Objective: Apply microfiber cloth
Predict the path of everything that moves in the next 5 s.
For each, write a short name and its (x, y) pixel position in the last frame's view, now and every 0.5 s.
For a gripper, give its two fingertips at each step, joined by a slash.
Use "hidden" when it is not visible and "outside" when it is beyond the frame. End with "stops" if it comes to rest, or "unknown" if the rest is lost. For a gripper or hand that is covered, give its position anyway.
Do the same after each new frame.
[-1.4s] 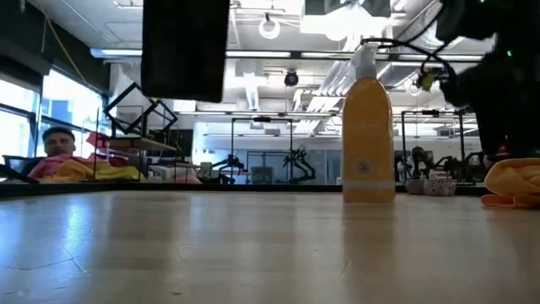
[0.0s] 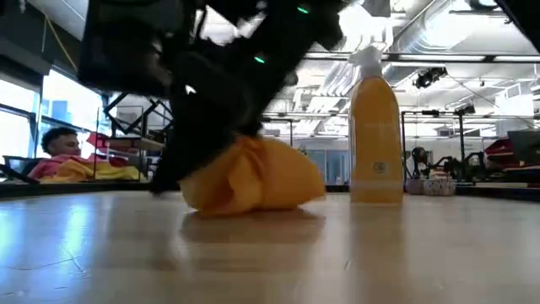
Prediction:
orange microfiber cloth: (251, 176) (225, 177) (198, 178) (171, 179) (161, 155) (180, 121) (176, 124) (145, 154) (163, 188) (163, 188) (182, 189)
black and teal tablet: (129, 21) (130, 19) (131, 17) (132, 15) (133, 14) (121, 6) (112, 1) (111, 1) (123, 7) (148, 78) (184, 125)
left gripper: outside outside outside outside outside outside outside outside outside (162, 21)/(159, 19) (192, 79)/(191, 75)
right gripper: (154, 193)/(221, 177) (170, 176)/(218, 167) (185, 159)/(215, 157) (201, 142)/(212, 146) (180, 86)/(191, 85) outside outside (246, 112)/(256, 113) (269, 177)/(279, 176) (254, 139)/(258, 140) (243, 121)/(248, 123)

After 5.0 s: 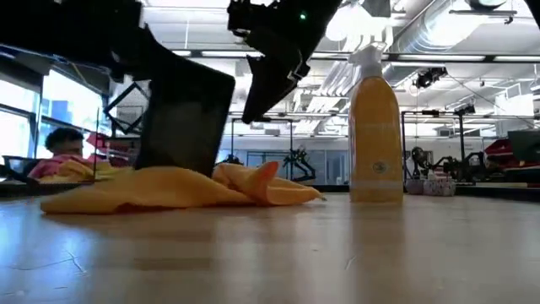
orange microfiber cloth: (182, 189) (176, 187) (170, 186) (187, 186) (219, 189) (234, 192) (231, 194) stops
black and teal tablet: (184, 125) (179, 139) (174, 153) (209, 164) (252, 147) (246, 113) (208, 74) (181, 21) (191, 13) (206, 17) (230, 42)
left gripper: (192, 79)/(191, 75) (190, 107)/(189, 102) (187, 134)/(186, 129) (224, 152)/(224, 147) (261, 111)/(260, 106) (242, 39)/(241, 34) outside outside outside outside outside
right gripper: (243, 121)/(248, 123) (228, 121)/(241, 125) (213, 121)/(233, 127) outside outside (310, 42)/(315, 45) (285, 133)/(292, 142) (275, 83)/(283, 90) (262, 6)/(268, 12) (216, 20)/(222, 27) (255, 43)/(262, 51)

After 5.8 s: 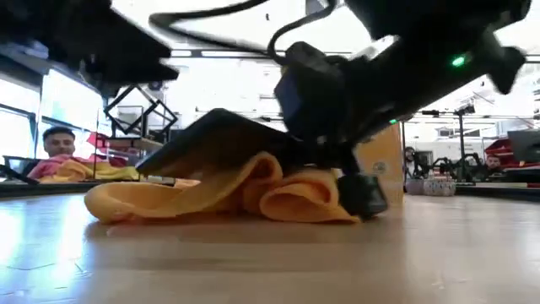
orange microfiber cloth: (228, 194) (218, 199) (225, 200) (229, 178) (231, 160) (202, 187) (189, 193) (189, 194) (198, 196) (208, 197) (213, 200)
black and teal tablet: (229, 149) (213, 180) (186, 205) (186, 205) (184, 206) stops
left gripper: (178, 75)/(170, 52) (197, 137)/(197, 125) (209, 193)/(212, 187) (197, 197)/(201, 190) (173, 202)/(176, 192) (124, 212)/(119, 197) (112, 213)/(109, 198) (111, 212)/(111, 200) (111, 212)/(114, 202) (111, 211)/(117, 205) (111, 211)/(119, 207)
right gripper: (256, 146)/(261, 158) (263, 165)/(274, 181) (323, 167)/(353, 187) (303, 141)/(317, 160) (265, 84)/(273, 92) (206, 155)/(212, 161) (170, 171)/(176, 178) (162, 174)/(168, 182) (187, 177)/(193, 185) (211, 181)/(218, 189) (225, 184)/(232, 192)

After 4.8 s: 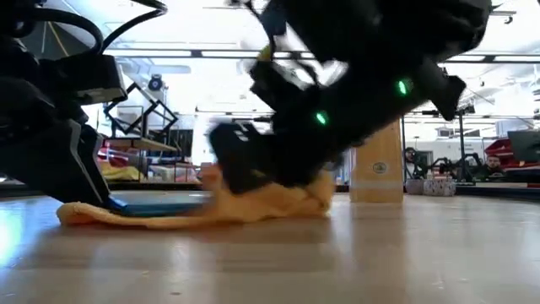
orange microfiber cloth: (213, 198) (212, 201) (218, 203) (196, 197) (180, 195) (204, 200) (213, 200) (167, 194) (199, 200) (282, 193) (287, 194)
left gripper: (111, 211)/(119, 207) (111, 212)/(120, 208) (101, 209)/(109, 200) (97, 209)/(106, 199) (99, 210)/(108, 202) (109, 210)/(118, 205) (110, 209)/(122, 205) (105, 209)/(115, 204) (94, 200)/(105, 197) (70, 173)/(87, 175) (134, 192)/(144, 189)
right gripper: (226, 183)/(233, 191) (224, 185)/(231, 193) (259, 186)/(266, 194) (193, 180)/(200, 189) (134, 179)/(141, 187) (199, 183)/(205, 191) (232, 184)/(239, 192) (82, 186)/(90, 196) (125, 192)/(135, 202) (379, 149)/(393, 154) (332, 110)/(360, 102)

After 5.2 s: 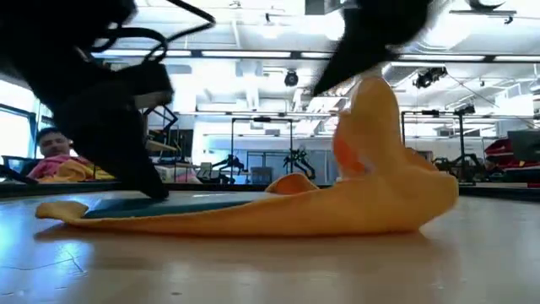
black and teal tablet: (186, 204) (186, 204) (189, 200) (194, 178) (210, 153) (229, 134) (230, 150) (241, 158) (229, 159) (217, 160) (206, 162)
left gripper: (159, 199)/(167, 195) (159, 199)/(167, 194) (159, 197)/(171, 193) (147, 187)/(162, 184) (132, 125)/(143, 121) (128, 58)/(131, 50) (170, 109)/(174, 91) (162, 101)/(165, 81) (165, 120)/(168, 104) (167, 139)/(170, 127) (170, 157)/(173, 148)
right gripper: (313, 94)/(347, 81) (215, 169)/(229, 203) (209, 169)/(228, 198) (212, 156)/(223, 173) (221, 140)/(228, 145) (232, 128)/(236, 124) (234, 144)/(237, 139) (242, 151)/(240, 144) (235, 138)/(235, 134) (228, 125)/(231, 124) (231, 127)/(239, 129)

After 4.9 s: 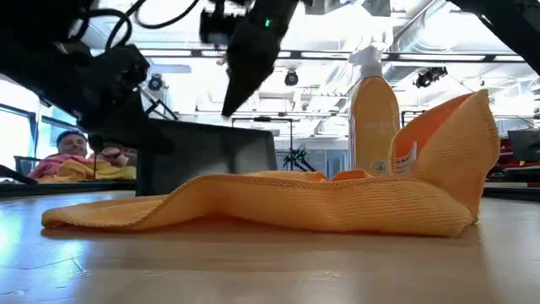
orange microfiber cloth: (293, 189) (293, 189) (280, 183) (213, 168) (194, 182) (225, 187) (254, 175) (264, 168) (245, 185) (322, 188) (279, 187)
black and teal tablet: (207, 161) (204, 167) (193, 173) hidden hidden hidden hidden (195, 206) (197, 206) (199, 206) (190, 207)
left gripper: (170, 154)/(172, 145) (171, 168)/(176, 160) (150, 191)/(158, 184) (117, 185)/(128, 179) (117, 182)/(135, 177) (117, 142)/(146, 131) (135, 145)/(155, 136) (155, 176)/(160, 169) (154, 203)/(160, 195) (150, 203)/(156, 196) (148, 203)/(154, 197)
right gripper: (223, 115)/(228, 117) (265, 175)/(285, 178) (269, 172)/(279, 175) (197, 116)/(206, 121) (163, 178)/(172, 184) (178, 184)/(187, 190) (222, 143)/(232, 147) (242, 120)/(251, 124) (186, 182)/(196, 187) (250, 188)/(258, 193) (216, 184)/(225, 190)

